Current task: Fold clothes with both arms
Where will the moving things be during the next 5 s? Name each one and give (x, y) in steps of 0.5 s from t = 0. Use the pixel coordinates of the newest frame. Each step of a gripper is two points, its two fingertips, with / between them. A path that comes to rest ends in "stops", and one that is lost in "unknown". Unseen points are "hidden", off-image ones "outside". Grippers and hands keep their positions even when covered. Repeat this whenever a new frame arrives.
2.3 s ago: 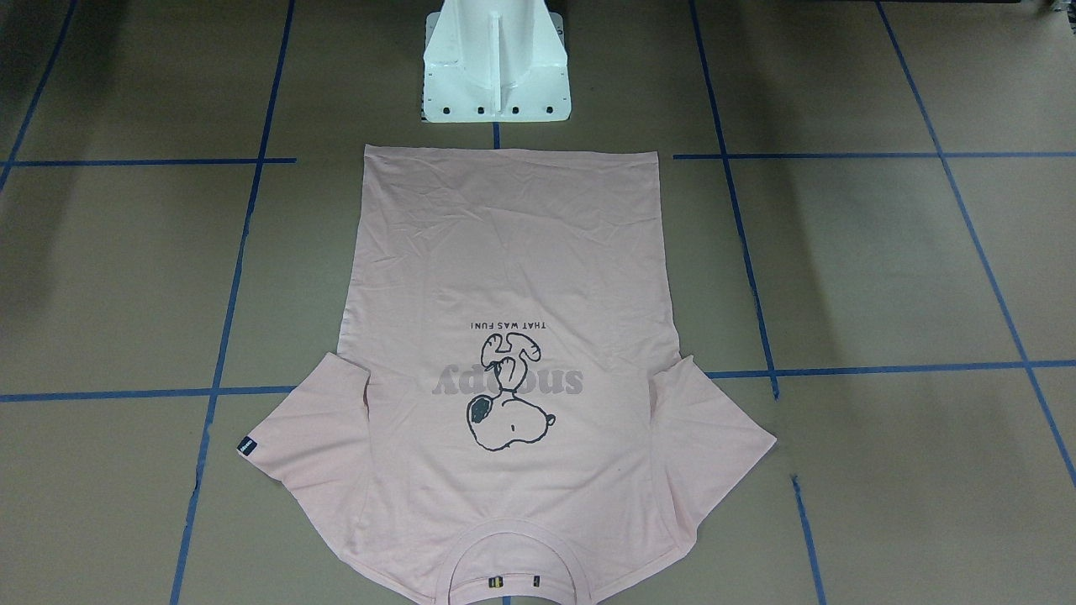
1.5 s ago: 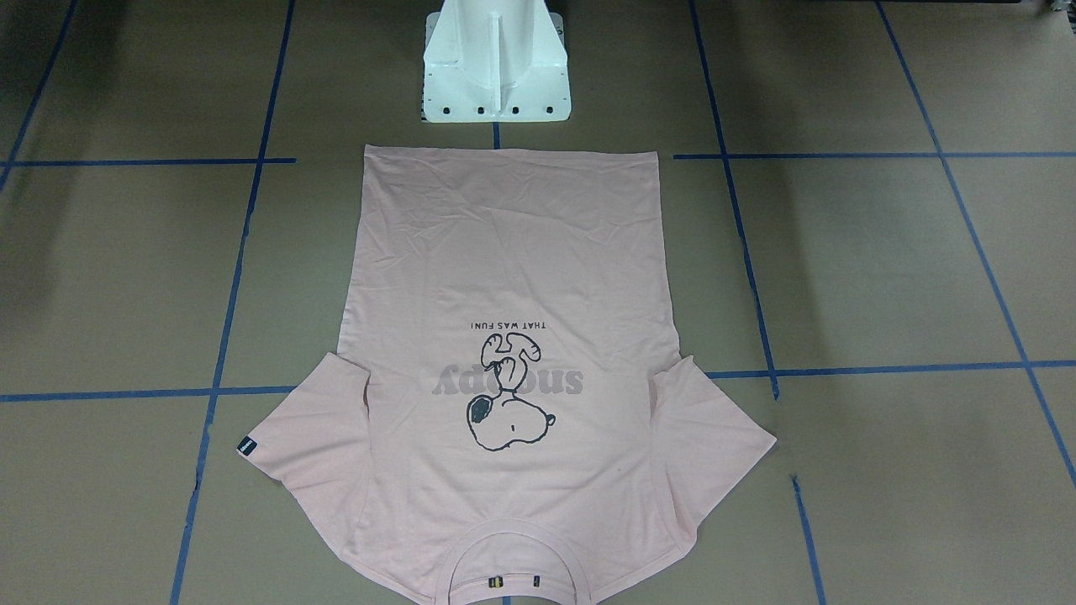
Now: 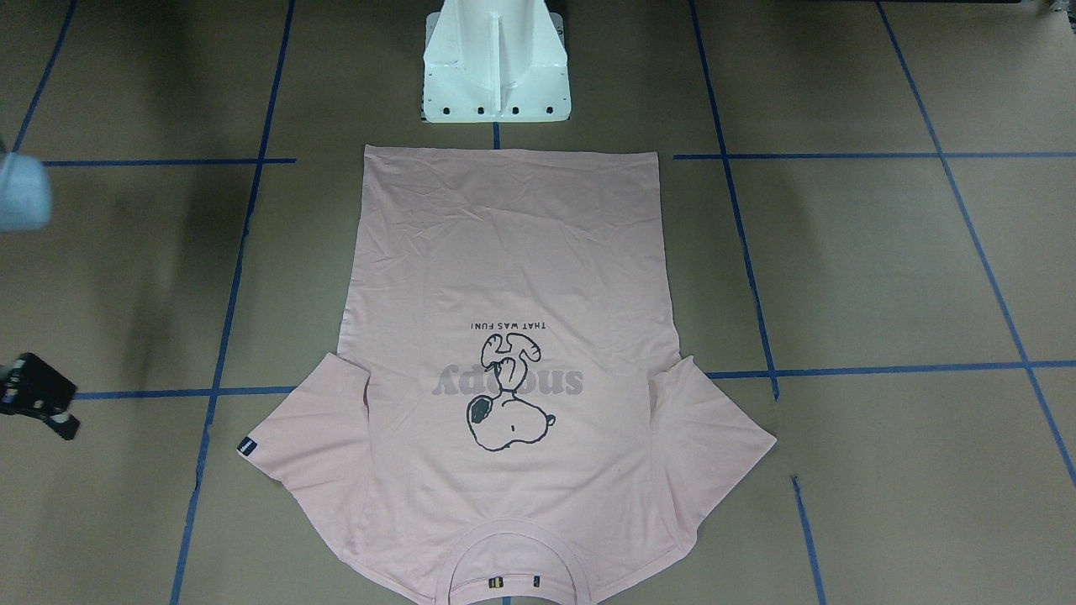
robot's left gripper: outside outside/(1074, 356) outside/(1073, 355) outside/(1072, 353) outside/(1072, 352) outside/(1072, 352) outside/(1072, 352) outside/(1072, 352) outside/(1072, 352) outside/(1072, 352) outside/(1055, 356)
robot's right gripper: (64, 436)/outside (221, 440)/(150, 449) (259, 442)/(209, 448) (265, 444)/(223, 449) (266, 449)/(231, 453) (252, 451)/(249, 452) (257, 450)/(257, 450) (290, 429)/(290, 429) (379, 440)/(379, 440) (412, 437)/(401, 436) (438, 444)/(376, 443)

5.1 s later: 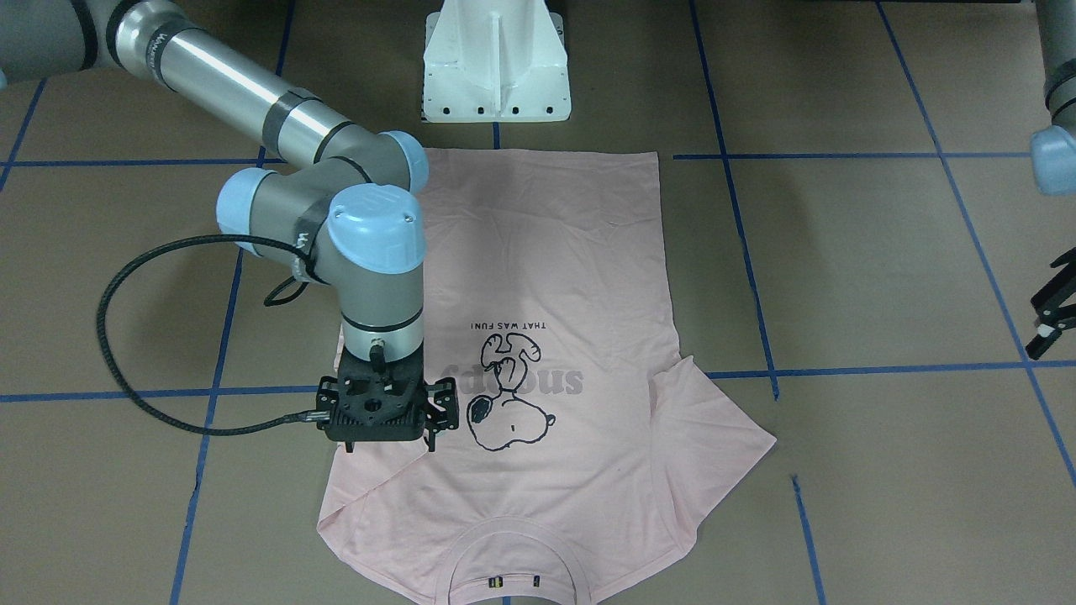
robot's left gripper: outside/(1036, 359) (985, 417)/(914, 395) (843, 435)/(802, 431) (787, 437)/(752, 436) (780, 439)/(752, 439) (770, 440)/(760, 440) (750, 436)/(750, 436) (697, 429)/(696, 429) (637, 436)/(637, 436) (624, 432)/(597, 433) (632, 350)/(565, 339)
robot's right gripper: (432, 448)/(359, 449) (299, 465)/(213, 483) (212, 455)/(126, 482) (204, 453)/(120, 479) (202, 453)/(117, 479) (200, 452)/(116, 478) (199, 452)/(115, 477) (199, 452)/(115, 478) (199, 452)/(115, 478) (206, 449)/(122, 473) (302, 378)/(228, 393)

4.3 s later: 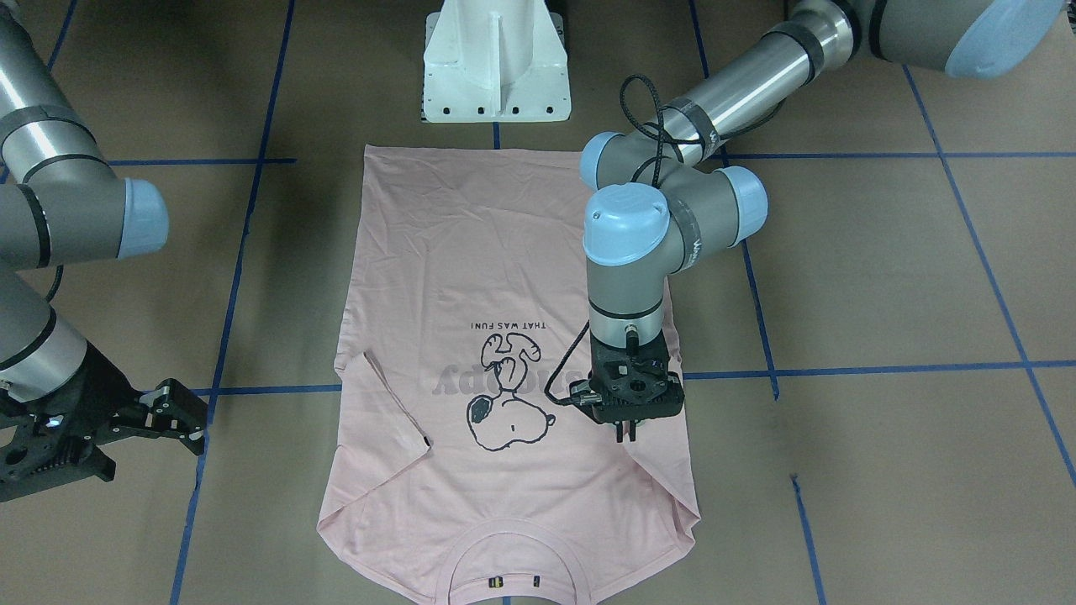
robot's left gripper: (627, 438)/(621, 438) (624, 393)/(566, 388) (634, 292)/(571, 275) (636, 196)/(582, 184) (648, 170)/(611, 168) (658, 162)/(624, 162) (658, 161)/(628, 161) (662, 162)/(632, 162) (647, 162)/(643, 162) stops
robot's right gripper: (201, 452)/(117, 477) (245, 424)/(164, 445) (354, 287)/(290, 297) (391, 160)/(344, 159) (401, 137)/(363, 135) (401, 136)/(362, 134) (401, 136)/(363, 134) (401, 137)/(363, 135) (401, 137)/(362, 135) (398, 142)/(362, 140) (389, 156)/(361, 152)

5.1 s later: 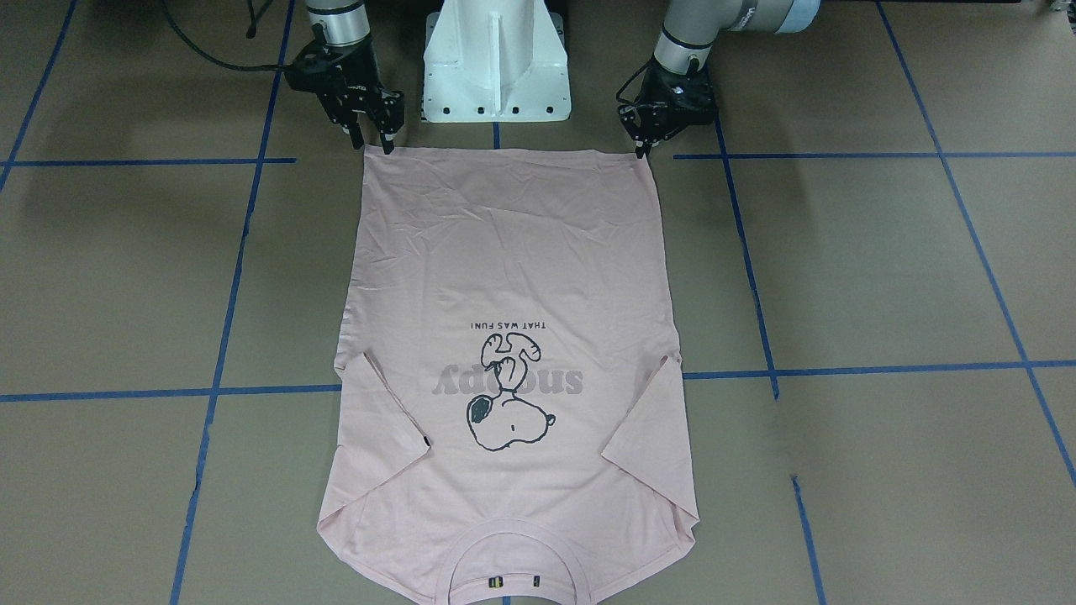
pink Snoopy T-shirt: (509, 383) (509, 383) (509, 383) (509, 383) (509, 383) (509, 383) (509, 383) (507, 366) (507, 324) (509, 277) (517, 312)
robot's left gripper: (640, 159)/(638, 159) (638, 158)/(637, 158) (638, 158)/(637, 158) (637, 158)/(636, 158) (637, 157)/(635, 157) (636, 156)/(634, 156) (635, 155)/(633, 155) (622, 118)/(621, 118) (619, 3)/(617, 3) (625, 71)/(623, 71) (658, 191)/(656, 191)
robot's right gripper: (389, 155)/(361, 151) (380, 153)/(352, 148) (377, 154)/(350, 149) (379, 153)/(355, 149) (381, 152)/(358, 148) (379, 155)/(359, 151) (372, 156)/(371, 156) (364, 133)/(363, 133) (338, 32)/(338, 32) (345, 69)/(345, 69) (351, 226)/(350, 226)

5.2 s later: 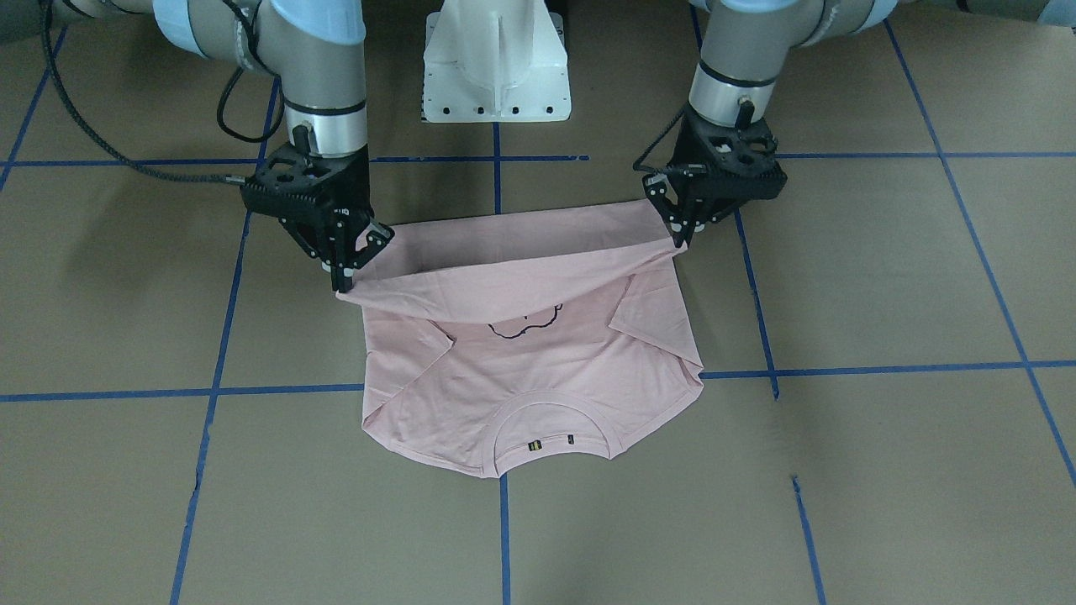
pink Snoopy T-shirt: (521, 334) (529, 344) (536, 353) (533, 353) (533, 353) (533, 353) (533, 353) (549, 363) (590, 389) (632, 416) (662, 435)
robot's left gripper: (680, 246)/(678, 246) (710, 343)/(708, 343) (733, 397)/(720, 396) (752, 378)/(692, 368) (736, 289)/(678, 280) (683, 246)/(645, 244) (668, 238)/(641, 237) (674, 237)/(673, 237) (742, 286)/(742, 286) (809, 422)/(809, 422) (864, 530)/(862, 530)
robot's right gripper: (345, 292)/(344, 292) (356, 388)/(355, 387) (361, 456)/(344, 453) (377, 449)/(308, 445) (368, 428)/(296, 428) stops

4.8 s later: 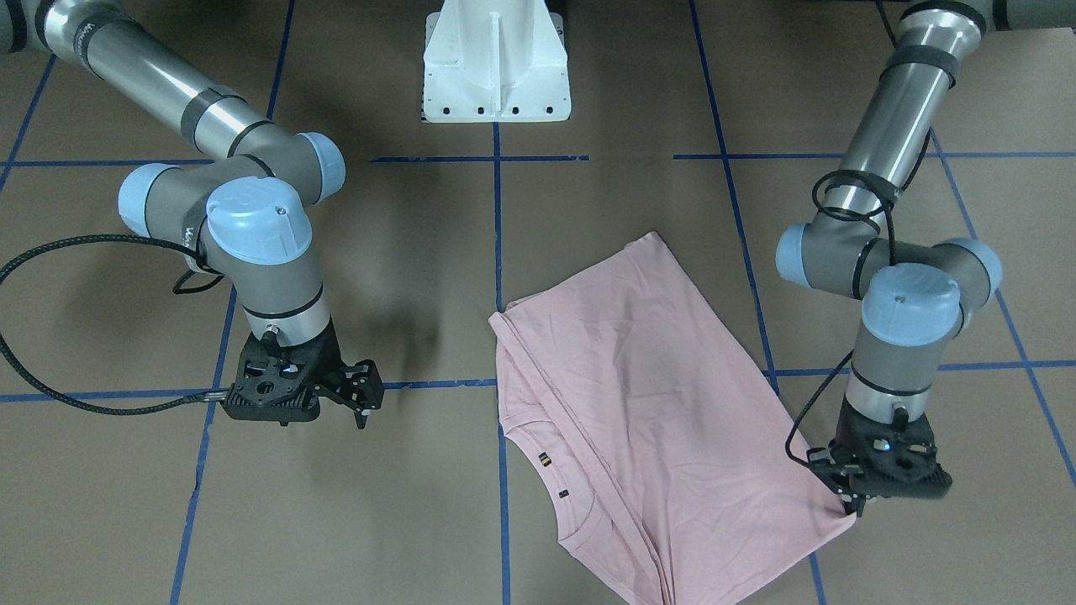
pink Snoopy T-shirt: (659, 434) (668, 437) (671, 439) (671, 439) (671, 439) (671, 439) (670, 438) (669, 438) (667, 437) (610, 395) (551, 352)
robot's left gripper: (851, 510)/(851, 510) (878, 535)/(851, 531) (899, 521)/(826, 504) (899, 520)/(823, 502) (897, 519)/(821, 500) stops
robot's right gripper: (363, 426)/(292, 424) (380, 423)/(310, 422) (479, 408)/(429, 401) (534, 393)/(497, 387) (543, 377)/(514, 373) (539, 375)/(514, 372) (534, 377)/(509, 374) (531, 377)/(510, 374) (519, 374)/(518, 374) (492, 339)/(491, 339) (438, 241)/(436, 241)

